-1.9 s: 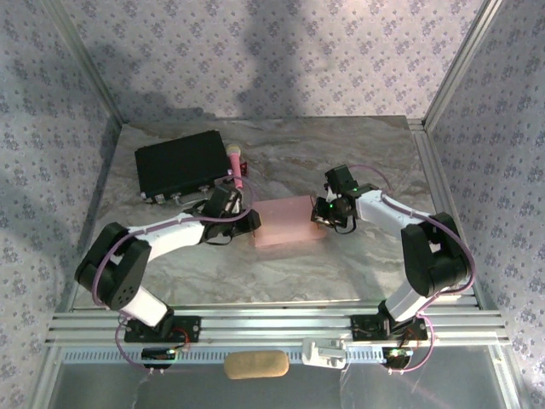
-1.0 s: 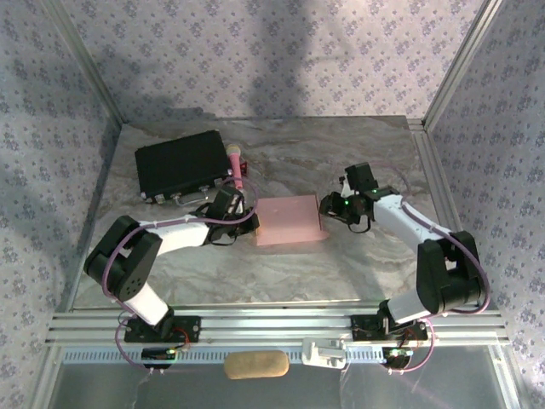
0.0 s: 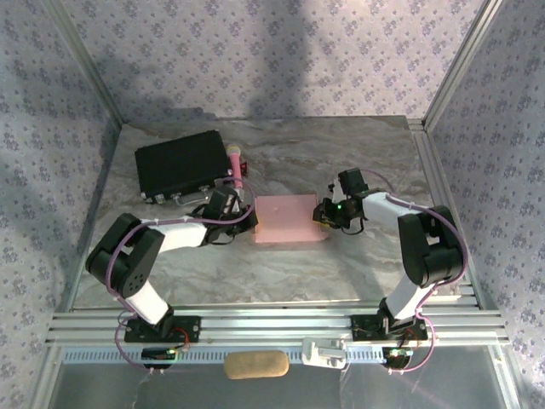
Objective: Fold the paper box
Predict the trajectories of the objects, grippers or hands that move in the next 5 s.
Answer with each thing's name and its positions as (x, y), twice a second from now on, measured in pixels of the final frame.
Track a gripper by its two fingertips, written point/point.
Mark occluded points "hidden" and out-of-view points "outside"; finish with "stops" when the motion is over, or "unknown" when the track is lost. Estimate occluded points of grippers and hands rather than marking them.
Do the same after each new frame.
pink paper box: (289, 218) (284, 216) (284, 216) (284, 216) (284, 215) (289, 211) (299, 208) (305, 213) (301, 220) (296, 228) (294, 230)
robot's left gripper: (256, 221)/(256, 221) (251, 221)/(251, 221) (251, 221)/(251, 221) (251, 220)/(251, 220) (251, 220)/(251, 220) (236, 218)/(251, 218) (258, 219)/(269, 239) (268, 213)/(273, 227) (273, 218)/(275, 226) (265, 233)/(268, 241) (258, 233)/(260, 241)
robot's right gripper: (313, 220)/(318, 222) (312, 214)/(324, 221) (306, 211)/(314, 219) (308, 215)/(317, 224) (301, 215)/(307, 222) (306, 212)/(309, 219) (319, 207)/(321, 215) (324, 211)/(326, 220) (325, 207)/(330, 224) (347, 192)/(355, 204) (328, 215)/(341, 215)

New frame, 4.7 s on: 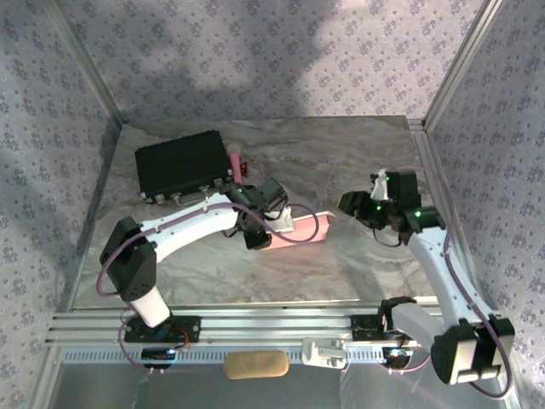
robot's left gripper: (260, 235)/(262, 243) (259, 232)/(261, 240) (262, 229)/(264, 238) (262, 226)/(265, 237) (263, 226)/(266, 236) (263, 226)/(265, 236) (263, 226)/(266, 236) (264, 226)/(266, 235) (264, 223)/(268, 235) (256, 218)/(264, 233) (248, 212)/(259, 218)
robot's right gripper: (339, 205)/(349, 211) (325, 214)/(338, 214) (323, 215)/(334, 214) (325, 213)/(333, 212) (328, 212)/(338, 211) (331, 213)/(337, 212) (333, 211)/(333, 211) stops

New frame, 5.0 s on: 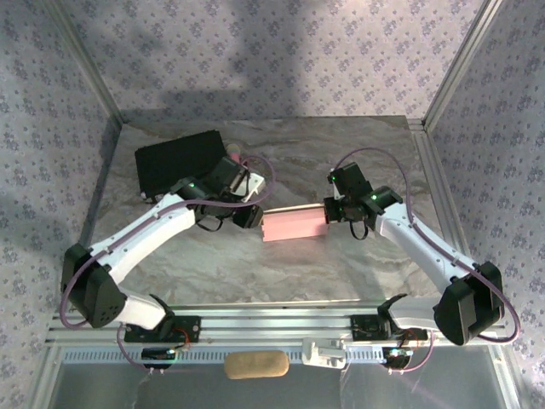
robot's left gripper: (248, 212)/(258, 217) (254, 217)/(266, 222) (258, 217)/(261, 218) (252, 215)/(265, 219) (253, 207)/(263, 210) (254, 210)/(259, 212) (254, 211)/(261, 214) (259, 215)/(259, 215) (259, 215)/(263, 216) (259, 208)/(267, 210) (251, 212)/(260, 215)

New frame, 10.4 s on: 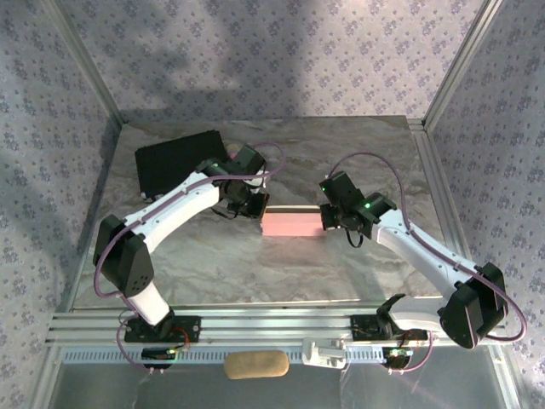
robot's left gripper: (259, 214)/(260, 214) (262, 214)/(262, 214) (262, 214)/(262, 214) (263, 213)/(263, 213) (264, 214)/(264, 214) (266, 213)/(266, 213) (268, 214)/(268, 214) (267, 214)/(273, 214) (268, 212)/(278, 212) (270, 213)/(274, 213) (271, 215)/(272, 215)
robot's right gripper: (333, 214)/(333, 213) (327, 215)/(334, 215) (326, 218)/(338, 219) (333, 197)/(343, 198) (330, 187)/(350, 212) (325, 193)/(336, 223) (325, 201)/(331, 220) (327, 206)/(330, 218) stops

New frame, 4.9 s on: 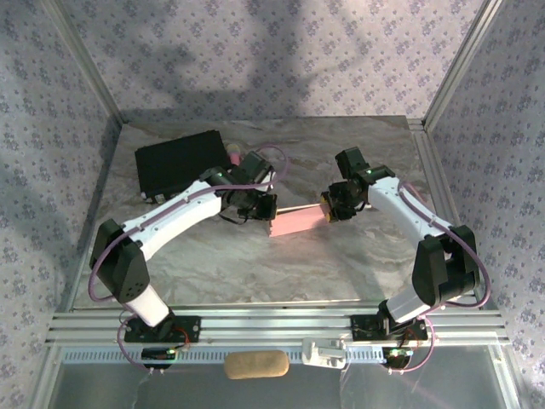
robot's left gripper: (270, 215)/(272, 215) (265, 216)/(271, 216) (268, 216)/(268, 216) (268, 213)/(268, 213) (265, 212)/(265, 212) (266, 209)/(266, 209) (255, 214)/(265, 212) stops

